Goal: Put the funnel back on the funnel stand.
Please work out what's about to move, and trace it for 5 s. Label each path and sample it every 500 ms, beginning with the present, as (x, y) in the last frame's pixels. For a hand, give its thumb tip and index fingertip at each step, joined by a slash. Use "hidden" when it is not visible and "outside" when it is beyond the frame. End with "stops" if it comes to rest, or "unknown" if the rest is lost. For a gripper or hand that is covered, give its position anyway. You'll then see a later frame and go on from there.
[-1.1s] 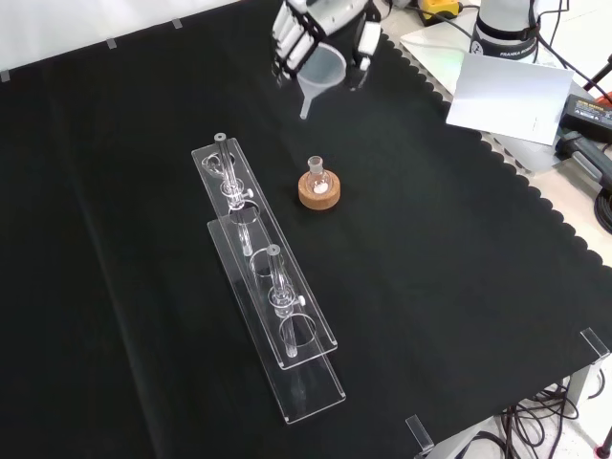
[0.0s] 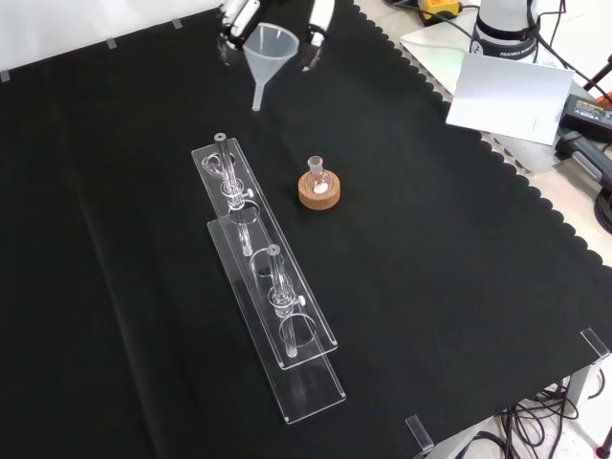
translucent plastic funnel: (268, 55) (243, 67) (224, 94) (213, 112) (212, 123) (215, 130) (217, 139) (217, 150) stops
five-fingered robot hand: (306, 69)/(228, 63) (281, 79)/(203, 75) (262, 106)/(185, 104) (249, 122)/(175, 124) (247, 133)/(175, 136) (251, 141)/(178, 145) (254, 143)/(178, 147) (260, 140)/(180, 145) (272, 121)/(188, 121) (293, 85)/(207, 75) (311, 60)/(226, 45)

